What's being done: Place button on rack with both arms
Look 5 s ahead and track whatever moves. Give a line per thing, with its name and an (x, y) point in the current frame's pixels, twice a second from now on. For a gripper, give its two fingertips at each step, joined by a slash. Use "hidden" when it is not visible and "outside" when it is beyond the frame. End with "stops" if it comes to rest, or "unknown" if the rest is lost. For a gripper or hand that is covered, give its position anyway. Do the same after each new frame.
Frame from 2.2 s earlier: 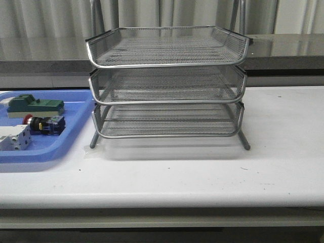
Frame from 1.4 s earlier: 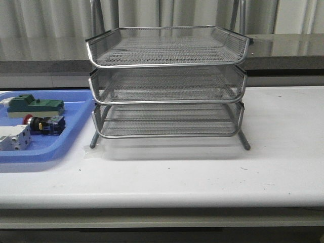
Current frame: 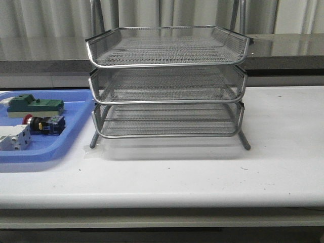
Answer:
sliding wire mesh tray: (168, 83) (168, 83) (168, 83) (168, 83) (168, 83) (168, 83) (167, 83) (166, 87) (166, 98) (166, 105) (166, 105)
robot's right gripper: outside outside (299, 28)/outside (243, 64)/(262, 89) (227, 88)/(244, 111) (219, 91)/(233, 111) (221, 98)/(225, 103) (220, 107)/(224, 112) (234, 135)/(238, 141) (237, 139)/(245, 150) (225, 151)/(246, 178)

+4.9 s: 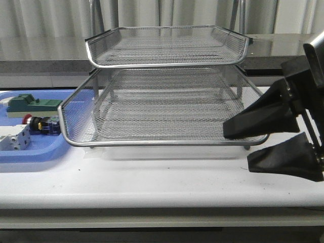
robot's left gripper: outside outside outside outside outside outside outside outside outside outside outside/(2, 58)
robot's right gripper: (224, 138)/(243, 165) (272, 171)/(301, 185) outside outside outside stops

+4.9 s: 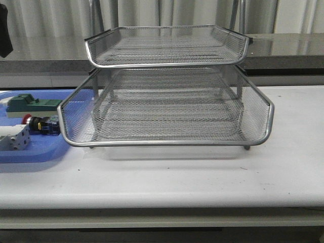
red push button switch: (44, 125) (44, 125) (44, 125) (44, 125) (44, 125) (42, 124) (39, 111) (29, 49) (16, 9) (61, 11) (126, 63)
robot's left gripper: outside outside/(12, 64) (29, 74)/(41, 86) (41, 103)/(48, 116) (48, 124)/(53, 138) (50, 132)/(53, 142) (51, 126)/(53, 132) (40, 58)/(45, 63) (14, 15)/(21, 20) (69, 21)/(73, 26) (158, 79)/(164, 88)

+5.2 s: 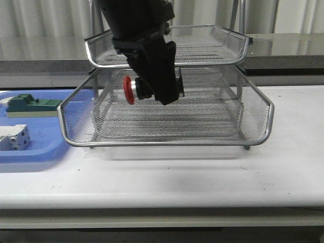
red push button switch: (153, 88) (170, 104) stops
robot's left gripper: (167, 98)/(174, 108) (171, 94)/(180, 108) (169, 80)/(180, 93) (63, 28)/(74, 33) outside outside outside stops

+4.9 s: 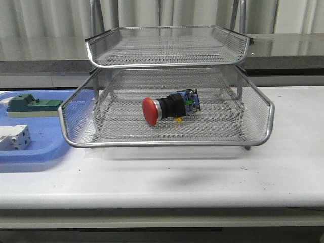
red push button switch: (171, 106) (171, 106) (171, 106) (171, 106) (171, 101) (170, 86) (169, 78) stops
sliding wire mesh tray: (166, 105) (166, 105) (166, 105) (166, 105) (166, 101) (166, 89) (167, 82) stops
robot's right gripper: outside outside (260, 169)/(260, 169) (179, 192)/(179, 192) (154, 180)/(154, 180) (182, 130)/(182, 130) (196, 123)/(196, 123) (228, 72)/(228, 72) outside outside outside

